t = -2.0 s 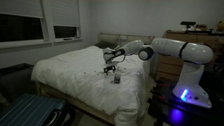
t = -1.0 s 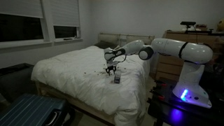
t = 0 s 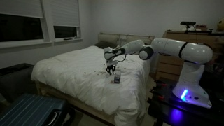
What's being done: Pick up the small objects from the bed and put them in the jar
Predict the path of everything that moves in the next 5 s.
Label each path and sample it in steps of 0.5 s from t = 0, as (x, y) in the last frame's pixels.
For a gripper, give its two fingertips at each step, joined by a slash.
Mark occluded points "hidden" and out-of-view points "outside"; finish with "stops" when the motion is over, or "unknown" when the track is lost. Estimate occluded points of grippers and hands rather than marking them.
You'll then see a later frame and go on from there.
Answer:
small tan pill: (112, 74) (112, 74) (111, 73) (111, 72) (110, 70) (111, 69) (114, 68) (118, 68) (121, 71) stops
gripper: (113, 74)/(110, 75) (113, 74)/(110, 74) (112, 74)/(111, 74) (111, 71)/(111, 71) (110, 70)/(109, 70) (110, 69)/(110, 69) (114, 66)/(114, 66) (118, 67)/(118, 68) (121, 71)/(121, 71) (122, 72)/(122, 72) (120, 72)/(120, 72)

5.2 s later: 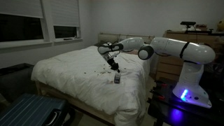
gripper: (119, 72)/(119, 72) (118, 72)/(118, 73) (118, 72)/(117, 73) (118, 71)/(116, 73) (117, 70)/(116, 71) (115, 59)/(114, 60) (114, 53)/(110, 55) (116, 53)/(110, 56) (116, 60)/(111, 62) (114, 65)/(108, 67) (113, 68)/(107, 70)

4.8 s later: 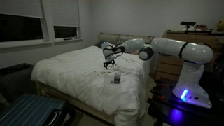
gripper: (113, 67)/(107, 69) (113, 69)/(107, 71) (113, 70)/(107, 72) (113, 71)/(108, 72) (113, 71)/(109, 73) (111, 72)/(110, 73) (111, 73)/(111, 73) (111, 70)/(111, 70) (111, 68)/(111, 68) (110, 68)/(110, 68) (108, 68)/(108, 68)

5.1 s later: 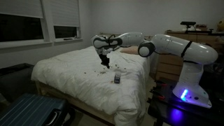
small tan pill: (109, 68) (109, 68) (111, 68) (115, 68) (119, 68) (121, 69) (121, 70) (119, 71) (117, 73) stops
gripper: (108, 68)/(108, 68) (109, 69)/(109, 69) (112, 67)/(112, 67) (117, 66)/(117, 66) (119, 68)/(119, 68) (120, 69)/(120, 69) (120, 70)/(120, 70) (119, 71)/(119, 71) (116, 73)/(116, 73) (116, 73)/(115, 74) (118, 72)/(117, 74)

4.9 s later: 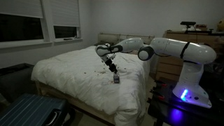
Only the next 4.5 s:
gripper: (117, 72)/(116, 74) (121, 71)/(120, 72) (119, 71)/(118, 72) (116, 71)/(115, 73) (114, 72)/(114, 72) (114, 71)/(114, 72) (117, 67)/(117, 67) (121, 62)/(120, 62) (119, 57)/(118, 57) (114, 51)/(111, 52)

